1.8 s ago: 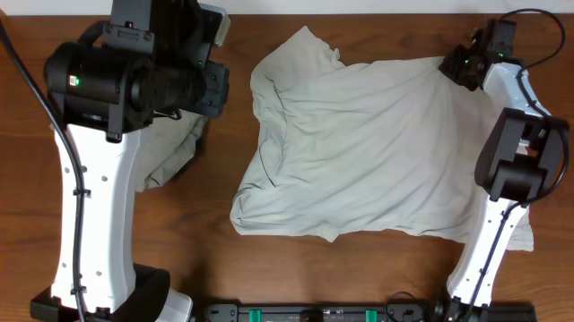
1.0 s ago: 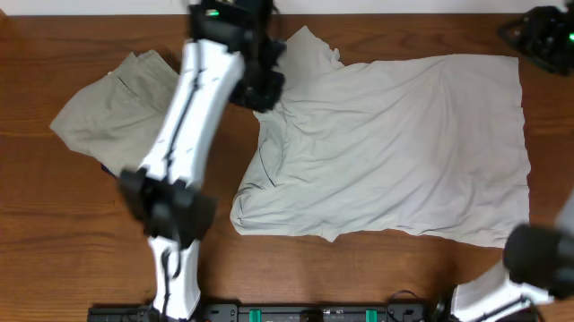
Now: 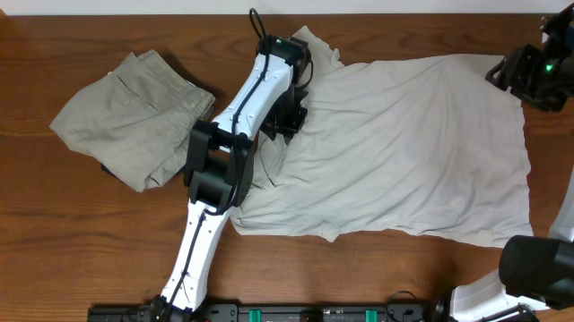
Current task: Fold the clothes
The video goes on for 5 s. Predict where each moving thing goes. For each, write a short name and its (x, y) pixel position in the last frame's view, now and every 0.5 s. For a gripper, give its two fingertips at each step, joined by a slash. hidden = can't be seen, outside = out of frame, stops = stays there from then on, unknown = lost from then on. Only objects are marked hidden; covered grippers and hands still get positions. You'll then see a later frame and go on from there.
robot's left gripper: (276, 137)/(288, 142) (276, 145)/(277, 145) (238, 126)/(239, 127) (199, 120)/(223, 127) (207, 114)/(225, 116) (223, 112)/(243, 117) (206, 117)/(231, 120) (205, 156)/(230, 158) (230, 183)/(254, 185) (234, 177)/(246, 180) (215, 177)/(221, 177)
robot's right gripper: (488, 76)/(510, 88) (487, 77)/(509, 89) (483, 83)/(505, 95) (460, 119)/(479, 131) (453, 144)/(474, 156) (462, 163)/(462, 163) (483, 181)/(483, 181) (517, 178)/(518, 181) (497, 160)/(502, 170) (455, 159)/(462, 167) (438, 174)/(442, 177)

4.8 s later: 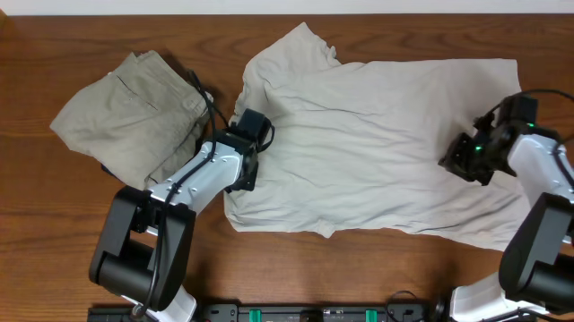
robot's left gripper: (228, 177)/(229, 177) (199, 182)/(208, 182) (189, 182)/(211, 180) (212, 195)/(240, 192) (234, 234)/(259, 228) (247, 235)/(247, 235) (237, 236)/(260, 229) (244, 240)/(245, 240) (247, 194)/(248, 194) (238, 153)/(239, 153) (233, 173)/(257, 176)
robot's right gripper: (440, 162)/(446, 166) (442, 182)/(445, 185) (441, 176)/(452, 185) (468, 167)/(485, 182) (469, 170)/(486, 185) stops

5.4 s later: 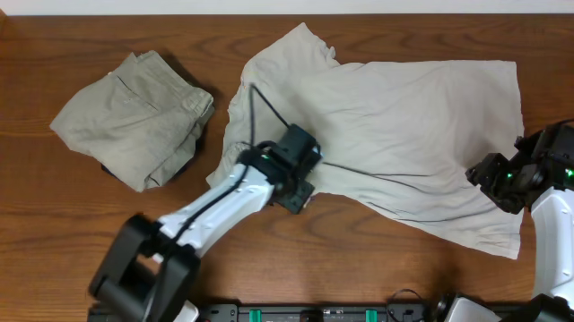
light grey t-shirt: (380, 135) (380, 135) (380, 135) (380, 135) (380, 135) (380, 135) (376, 137) (374, 139) (369, 133) stops
robot's left gripper: (286, 185)/(303, 197) (297, 191)/(311, 202) (297, 198)/(298, 199) (300, 183)/(301, 184) (299, 182)/(300, 183) (297, 184)/(298, 184) (279, 206)/(280, 207) (288, 221)/(288, 222) (302, 173)/(304, 175) (295, 173)/(300, 180) (255, 202)/(277, 212)
robot's right gripper: (468, 171)/(486, 187) (468, 172)/(485, 187) (466, 183)/(484, 199) (499, 217)/(518, 245) (492, 241)/(503, 265) (494, 254)/(494, 254) (530, 229)/(530, 229) (546, 220)/(546, 220) (541, 173)/(541, 173) (519, 155)/(519, 155) (519, 155)/(519, 155)

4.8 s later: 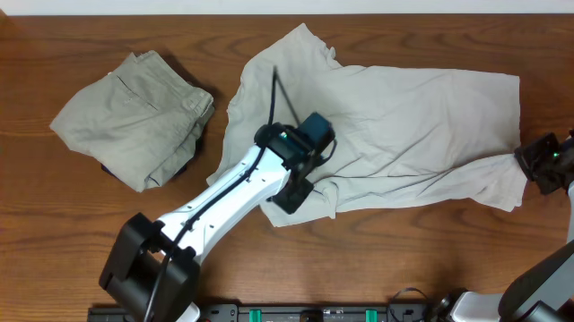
robot's left gripper: (271, 189)/(289, 203) (259, 204)/(281, 210) (263, 214)/(285, 219) (268, 223)/(269, 223) (264, 212)/(265, 212) (255, 169)/(256, 169) (242, 154)/(243, 154) (241, 138)/(243, 138) (228, 138)/(253, 142) (213, 160)/(239, 161) (229, 169)/(236, 170)
robot's right gripper: (519, 155)/(519, 155) (519, 155)/(519, 155) (518, 156)/(518, 156) (517, 157)/(517, 157) (513, 162)/(513, 162) (520, 146)/(520, 146) (513, 146)/(513, 146) (514, 141)/(514, 141) (511, 133)/(520, 147) (489, 154)/(499, 172) (482, 175)/(493, 194)

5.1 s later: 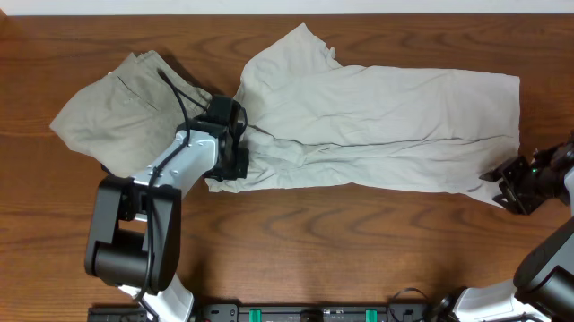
robot's left gripper: (232, 171)/(233, 171) (231, 173)/(231, 173) (230, 173)/(231, 173) (228, 177)/(229, 177) (222, 179)/(223, 179) (211, 178)/(223, 179) (238, 157)/(255, 162) (282, 162)/(299, 175) (290, 154)/(308, 168) (301, 153)/(303, 154) (292, 125)/(308, 138)
robot's right gripper: (483, 178)/(494, 198) (507, 188)/(516, 201) (498, 199)/(507, 211) (521, 198)/(521, 198) (544, 194)/(544, 194) (550, 192)/(552, 196) (520, 163)/(526, 174) (501, 161)/(506, 172) (495, 160)/(500, 170) stops

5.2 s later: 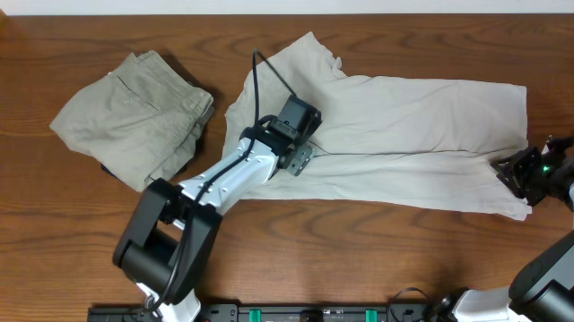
robot's left gripper: (278, 139)/(300, 156) (285, 166)/(286, 166) (288, 163)/(289, 164) (281, 171)/(281, 172) (277, 166)/(284, 171) (273, 142)/(281, 147) (242, 122)/(256, 129) (254, 157)/(255, 157) (262, 156)/(263, 157) (270, 131)/(271, 132) (264, 149)/(277, 154)
robot's right gripper: (493, 163)/(498, 173) (493, 163)/(498, 173) (495, 164)/(500, 173) (465, 174)/(465, 174) (422, 181)/(422, 181) stops

